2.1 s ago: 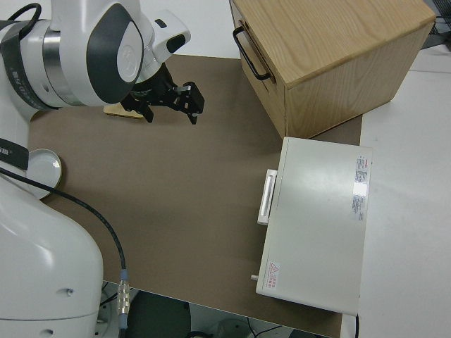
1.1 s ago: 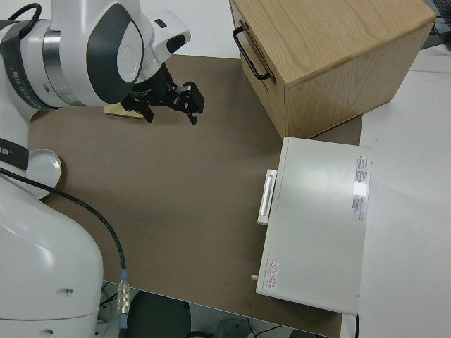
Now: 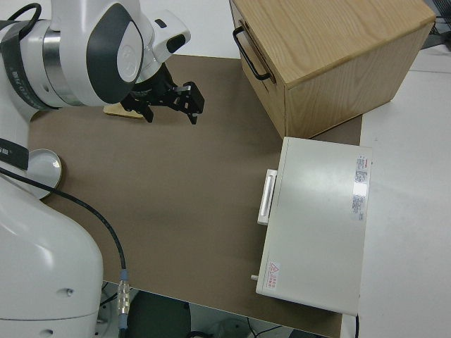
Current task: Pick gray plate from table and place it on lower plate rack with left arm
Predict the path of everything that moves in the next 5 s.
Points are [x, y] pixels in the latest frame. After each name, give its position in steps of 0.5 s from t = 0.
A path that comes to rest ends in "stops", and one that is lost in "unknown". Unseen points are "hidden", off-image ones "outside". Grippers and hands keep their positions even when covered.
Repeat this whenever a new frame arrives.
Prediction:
gray plate: [39, 175] [39, 175] [39, 175] [41, 173] [44, 171] [45, 171] [43, 166] [36, 156] [30, 145] [20, 134] hidden

